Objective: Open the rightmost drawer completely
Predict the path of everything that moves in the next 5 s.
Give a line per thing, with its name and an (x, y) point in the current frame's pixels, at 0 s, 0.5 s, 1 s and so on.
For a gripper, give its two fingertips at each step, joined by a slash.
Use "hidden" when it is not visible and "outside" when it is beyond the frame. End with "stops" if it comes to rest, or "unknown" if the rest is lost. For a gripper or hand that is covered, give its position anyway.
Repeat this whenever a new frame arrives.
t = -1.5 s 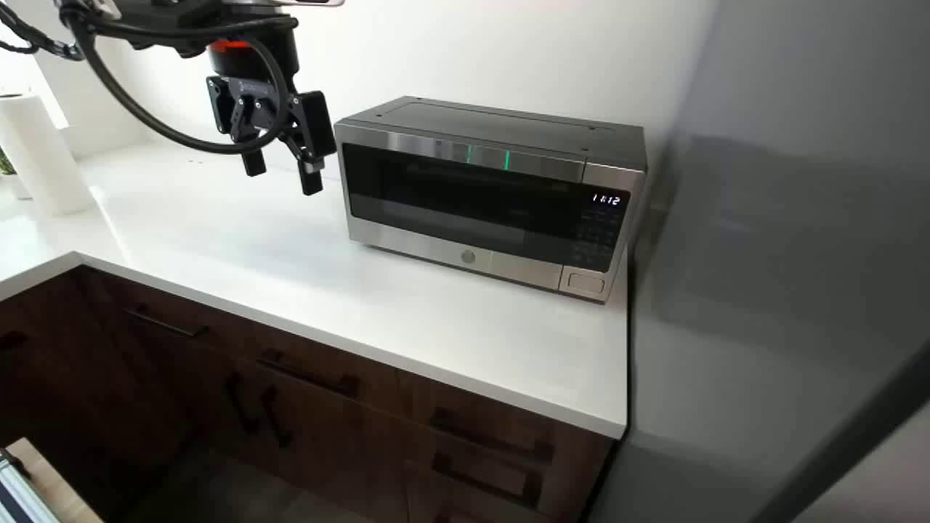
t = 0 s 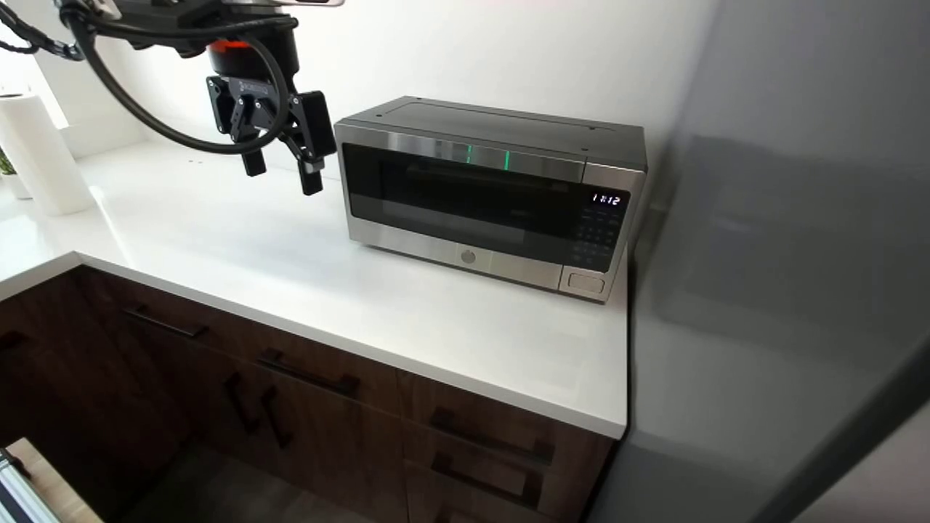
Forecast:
gripper: (314, 193)/(261, 177) (314, 193)/(261, 177) (332, 231)/(286, 215) (332, 232)/(286, 215) (361, 295)/(326, 269) (396, 405)/(377, 358) (403, 436)/(388, 386) (405, 446)/(394, 394) (413, 472)/(417, 417) (432, 466)/(440, 415) (449, 480)/(459, 430)

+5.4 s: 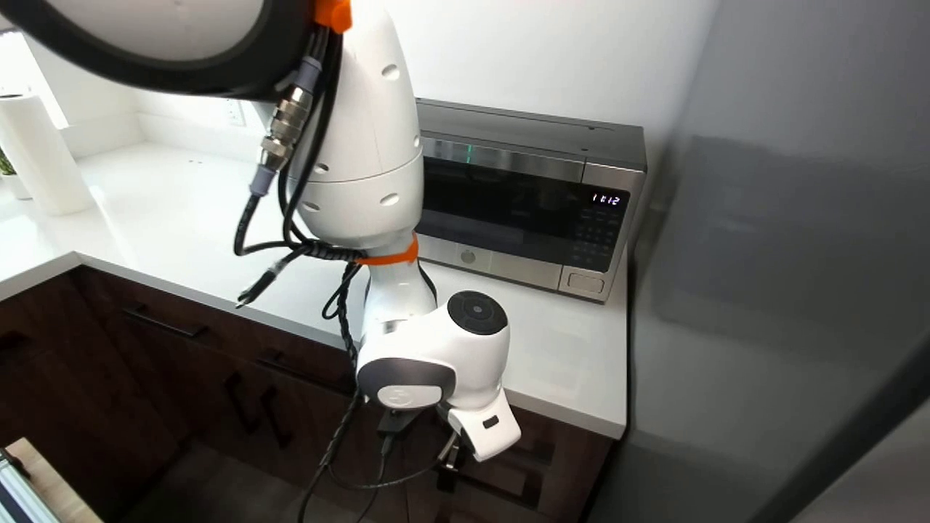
dark wooden drawer with white interior: (498, 429) (498, 429) (498, 429) (498, 429) (498, 429) (497, 433) (495, 444) (492, 455) (490, 462) (487, 467) (487, 469)
gripper: (450, 482)/(464, 432) (450, 479)/(467, 429) (455, 471)/(468, 432) (459, 464)/(468, 435) (459, 464)/(468, 436) (456, 472)/(465, 443) (449, 493)/(459, 462) (440, 516)/(452, 482) outside/(443, 506) outside/(438, 522) outside/(438, 522)

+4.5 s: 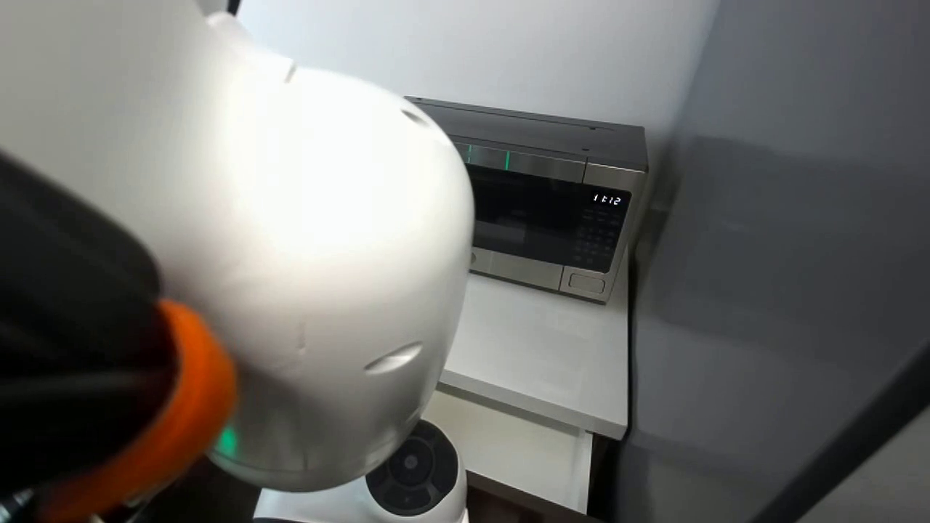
gripper: outside/(438, 522) outside/(438, 522) outside outside outside outside outside/(502, 519) outside/(503, 483) outside/(494, 462) (463, 513)/(459, 438) (456, 481)/(432, 416)

